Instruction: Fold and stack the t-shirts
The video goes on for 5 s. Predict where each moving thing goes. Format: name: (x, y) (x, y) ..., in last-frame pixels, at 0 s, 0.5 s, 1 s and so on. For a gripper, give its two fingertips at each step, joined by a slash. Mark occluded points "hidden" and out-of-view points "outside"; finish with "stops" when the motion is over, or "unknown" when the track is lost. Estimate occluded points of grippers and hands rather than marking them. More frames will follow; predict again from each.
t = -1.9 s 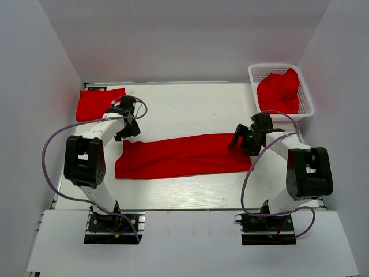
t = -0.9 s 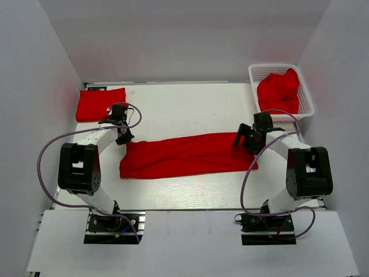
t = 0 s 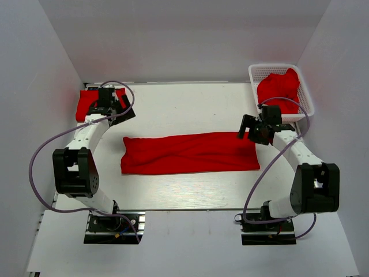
red t-shirt: (189, 154) (189, 154) (192, 138) (191, 137) (189, 138) (188, 137) (188, 137) (188, 137) (188, 137) (188, 137) (188, 132)
robot's left gripper: (117, 122)/(133, 116) (144, 153)/(159, 148) (146, 127)/(161, 121) (179, 91)/(189, 87) (187, 90)/(197, 86) (178, 61)/(193, 61) (155, 122)/(171, 120) (160, 178)/(176, 178) (165, 187)/(174, 187) (171, 190)/(171, 190) (177, 170)/(177, 170)
robot's right gripper: (238, 137)/(254, 141) (231, 140)/(246, 144) (226, 152)/(241, 155) (188, 187)/(197, 179) (174, 192)/(179, 182) (172, 173)/(179, 158) (201, 176)/(216, 171) (204, 189)/(220, 187) (203, 190)/(213, 189) (208, 189)/(208, 189) (205, 169)/(205, 169)

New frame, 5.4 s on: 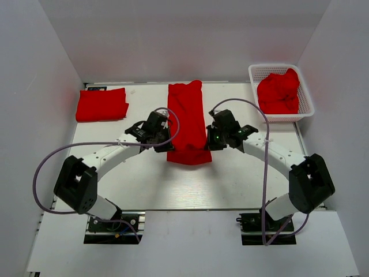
red t-shirt: (188, 125) (188, 120) (188, 117) (188, 117) (188, 117) (188, 117) (188, 117) (188, 118) (187, 124) (186, 132) (184, 136)
robot's left gripper: (173, 149)/(173, 149) (171, 131)/(171, 131) (172, 119)/(172, 119) (166, 120)/(176, 119) (158, 119)/(173, 117) (156, 142)/(171, 140) (164, 144)/(172, 143) (171, 149)/(171, 149) (169, 147)/(169, 147) (167, 140)/(167, 140) (158, 138)/(158, 138)
robot's right gripper: (205, 148)/(205, 148) (203, 129)/(203, 129) (204, 119)/(204, 119) (202, 118)/(205, 117) (201, 117)/(214, 116) (204, 142)/(218, 143) (203, 144)/(212, 145) (205, 145)/(206, 145) (211, 142)/(211, 142) (209, 142)/(209, 142) (197, 146)/(197, 146)

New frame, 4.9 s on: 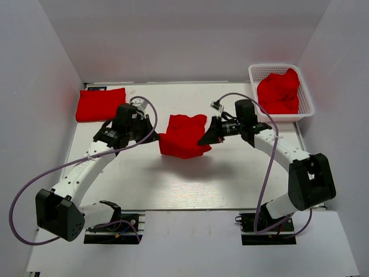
red t-shirt: (184, 136) (182, 137) (181, 130) (180, 127) (179, 124) (179, 122) (180, 122) (186, 121) stops
robot's left gripper: (159, 137)/(159, 137) (155, 134)/(155, 134) (159, 112)/(159, 112) (156, 104)/(170, 100) (154, 107)/(168, 105) (160, 111)/(171, 111) (171, 109)/(179, 109) (172, 109)/(180, 109) (163, 100)/(176, 100) (160, 123)/(174, 123) (170, 119)/(181, 120)
robot's right gripper: (197, 143)/(197, 143) (200, 140)/(200, 140) (200, 121)/(200, 121) (199, 99)/(203, 104) (204, 105)/(214, 106) (190, 116)/(200, 116) (187, 113)/(195, 116) (196, 110)/(202, 115) (204, 103)/(215, 104) (213, 122)/(226, 122) (217, 127)/(231, 128)

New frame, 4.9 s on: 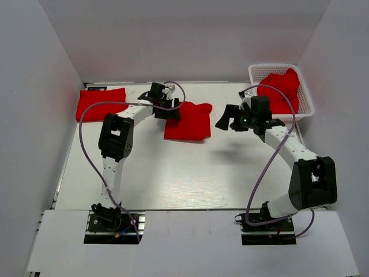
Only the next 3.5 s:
red t-shirt: (188, 121) (191, 121) (182, 119) (155, 109) (131, 101) (118, 97) (111, 99) (107, 101)
robot's left gripper: (168, 119)/(180, 120) (180, 118)/(180, 118) (172, 111)/(172, 111) (149, 95)/(149, 95) (128, 87)/(128, 87) (113, 79)/(113, 79) (100, 86)/(100, 86) (91, 94)/(91, 94)
robot's right gripper: (216, 125)/(230, 125) (220, 131)/(234, 132) (224, 131)/(239, 132) (225, 131)/(240, 132) (222, 131)/(237, 132) (219, 125)/(234, 126) (217, 120)/(231, 121) (215, 118)/(229, 121)

